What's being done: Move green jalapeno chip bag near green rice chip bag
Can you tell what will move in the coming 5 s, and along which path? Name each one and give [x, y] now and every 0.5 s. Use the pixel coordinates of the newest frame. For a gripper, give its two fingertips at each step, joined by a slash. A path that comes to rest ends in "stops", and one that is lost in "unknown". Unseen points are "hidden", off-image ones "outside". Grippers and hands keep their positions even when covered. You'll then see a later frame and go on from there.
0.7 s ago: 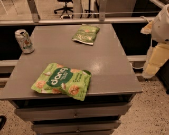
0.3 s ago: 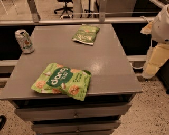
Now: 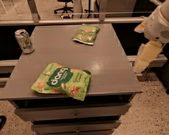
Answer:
green Kettle jalapeno chip bag: [86, 35] [86, 35] [86, 35] [86, 35] [86, 34] [85, 33] [82, 33] [81, 31] [85, 37] [92, 47] [96, 55]
robot gripper: [137, 71]/[135, 30] [110, 55]/[114, 23] [91, 47]/[100, 22] [81, 44]/[92, 24] [80, 43]/[91, 25] [81, 41]/[90, 27] [83, 35]/[85, 32] [83, 30]/[84, 28] [89, 34]/[90, 31] [97, 43]/[97, 39] [103, 51]/[103, 46]

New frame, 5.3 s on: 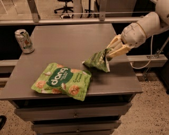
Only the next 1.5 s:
green Kettle jalapeno chip bag: [98, 60] [101, 71] [102, 72] [103, 73]
robot gripper: [107, 56]/[106, 50] [116, 71]/[101, 47] [125, 70]/[107, 39] [129, 65]/[114, 34]

